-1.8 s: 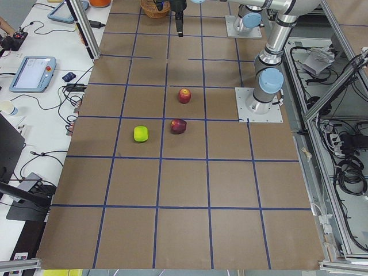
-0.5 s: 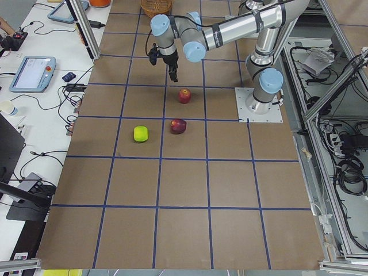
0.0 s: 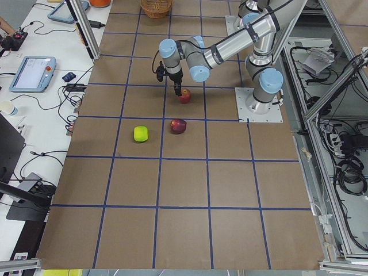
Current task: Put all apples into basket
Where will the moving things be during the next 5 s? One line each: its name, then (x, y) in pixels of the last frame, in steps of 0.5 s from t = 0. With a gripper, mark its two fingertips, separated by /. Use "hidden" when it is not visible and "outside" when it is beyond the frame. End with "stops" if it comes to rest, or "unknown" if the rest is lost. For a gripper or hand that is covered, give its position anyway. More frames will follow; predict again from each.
red-yellow apple: (184, 96) (178, 86) (172, 76) (167, 67) (165, 63) (163, 59) (162, 56) stops
robot's left gripper: (180, 95)/(180, 83) (185, 100)/(185, 88) (182, 99)/(182, 89) (166, 70)/(166, 60) (162, 55)/(162, 46) (162, 58)/(163, 49) (152, 65)/(154, 54) (161, 98)/(163, 85) (175, 124)/(175, 109) (177, 132)/(177, 117) (177, 133)/(177, 120)
robot's right gripper: outside outside outside outside outside outside outside (173, 14)/(176, 6) (166, 33)/(172, 25) (166, 47)/(171, 40) (162, 54)/(168, 47)

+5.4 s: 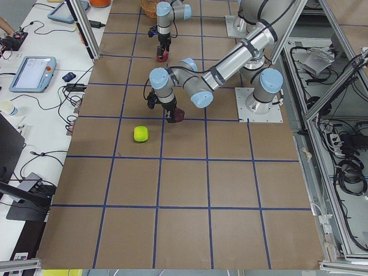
red-yellow apple: (162, 56) (162, 41) (162, 27) hidden hidden hidden hidden hidden hidden hidden hidden
dark red apple: (177, 115) (173, 94) (170, 75) (168, 67) (165, 59) (164, 54) hidden hidden (166, 56) stops
robot's left gripper: (174, 123)/(175, 111) (170, 97)/(170, 85) (169, 79)/(168, 69) (169, 59)/(167, 49) (166, 60)/(166, 50) (163, 59)/(162, 47) (154, 66)/(154, 54) (145, 104)/(146, 90) (138, 127)/(141, 112) (140, 137)/(143, 122) (142, 141)/(145, 127)
robot's right gripper: (162, 59)/(168, 52) (163, 59)/(167, 53) (162, 32)/(166, 26) (163, 1)/outside outside outside outside outside (161, 13)/(164, 6) (160, 36)/(163, 29) (163, 51)/(164, 44)

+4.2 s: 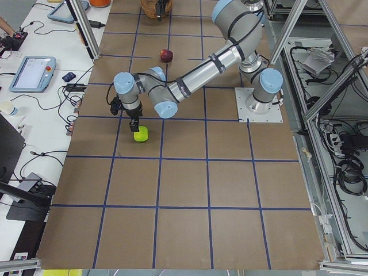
dark red apple: (166, 56) (166, 56) (167, 57) (167, 57) hidden hidden (167, 14) hidden hidden hidden hidden
green apple: (141, 134) (141, 131) (142, 128) (143, 124) (148, 101) (154, 78) (159, 63) (162, 54) stops
robot's left gripper: (138, 131)/(141, 117) (141, 139)/(144, 125) (142, 142)/(145, 128) (143, 132)/(147, 119) (150, 103)/(151, 91) (157, 85)/(157, 73) (161, 66)/(161, 56) (164, 59)/(164, 50) (163, 58)/(163, 48) (156, 54)/(157, 43) (162, 50)/(162, 39)
robot's right gripper: (160, 22)/(163, 16) (162, 44)/(164, 37) (163, 54)/(164, 47) (165, 59)/(166, 52) (167, 61)/(167, 54) (167, 48)/(168, 40) (165, 12)/(167, 4) outside (159, 1)/outside (159, 1)/outside outside

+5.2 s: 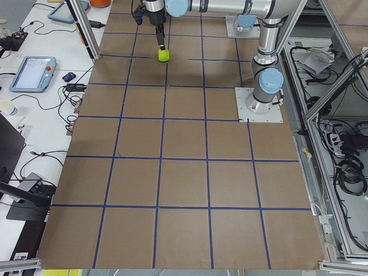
green apple: (164, 55) (164, 55) (164, 55) (164, 55) (164, 55) (164, 55) (163, 48) (162, 24) (161, 3) stops
robot's left gripper: (163, 50)/(163, 39) (177, 49)/(176, 38) (186, 50)/(184, 39) (187, 55)/(186, 44) (184, 54)/(183, 43) (183, 54)/(182, 43) (182, 53)/(180, 42) (182, 54)/(180, 42) (181, 53)/(180, 41) stops
robot's right gripper: (160, 0)/outside (162, 17)/(162, 8) (163, 34)/(163, 26) (162, 47)/(162, 39) (163, 56)/(162, 48) (164, 59)/(163, 51) (164, 56)/(163, 49) (161, 28)/(163, 21) (160, 3)/outside (159, 1)/outside (159, 4)/outside

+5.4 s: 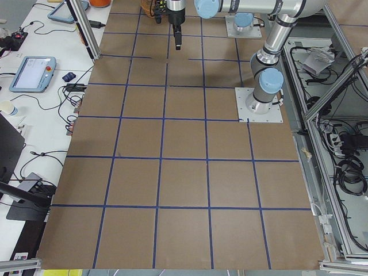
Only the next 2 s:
robot's right gripper: (159, 4)/outside outside outside outside outside

